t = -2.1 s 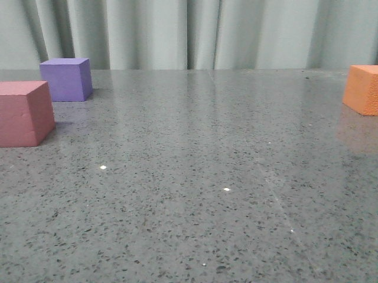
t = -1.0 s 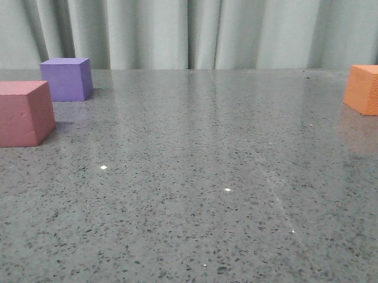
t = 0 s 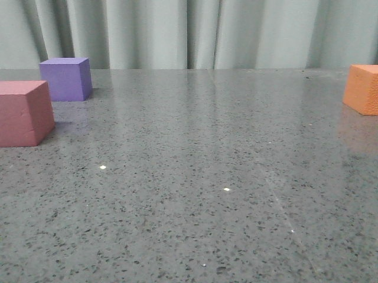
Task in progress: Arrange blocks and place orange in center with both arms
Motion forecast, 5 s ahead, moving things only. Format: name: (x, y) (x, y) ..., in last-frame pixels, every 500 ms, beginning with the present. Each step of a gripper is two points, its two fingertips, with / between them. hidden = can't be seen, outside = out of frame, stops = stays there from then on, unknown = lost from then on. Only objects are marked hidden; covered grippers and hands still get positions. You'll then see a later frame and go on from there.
orange block: (374, 90) (374, 90) (374, 90) (322, 76) (269, 63) (223, 65) (186, 88) (179, 93) stops
robot's right gripper: outside outside (363, 57)/outside (359, 79)/outside (285, 24)/(319, 27) (189, 62)/(223, 65) (164, 78)/(199, 79) (161, 70)/(203, 73) outside outside outside

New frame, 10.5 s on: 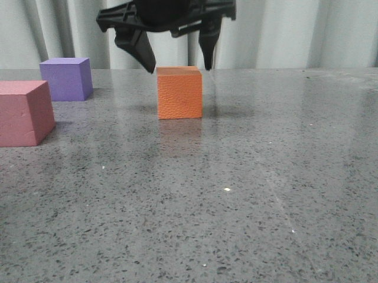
orange block: (179, 93) (172, 74) (157, 49) (110, 53) (63, 56) (37, 66) (45, 84) (47, 93) stops
robot's left gripper: (161, 62)/(202, 58) (164, 81)/(194, 80) (144, 20)/(171, 21) outside (6, 20)/(36, 16) (30, 50)/(57, 48) (38, 75)/(64, 74) (37, 82)/(68, 80) (26, 70)/(74, 68) outside outside

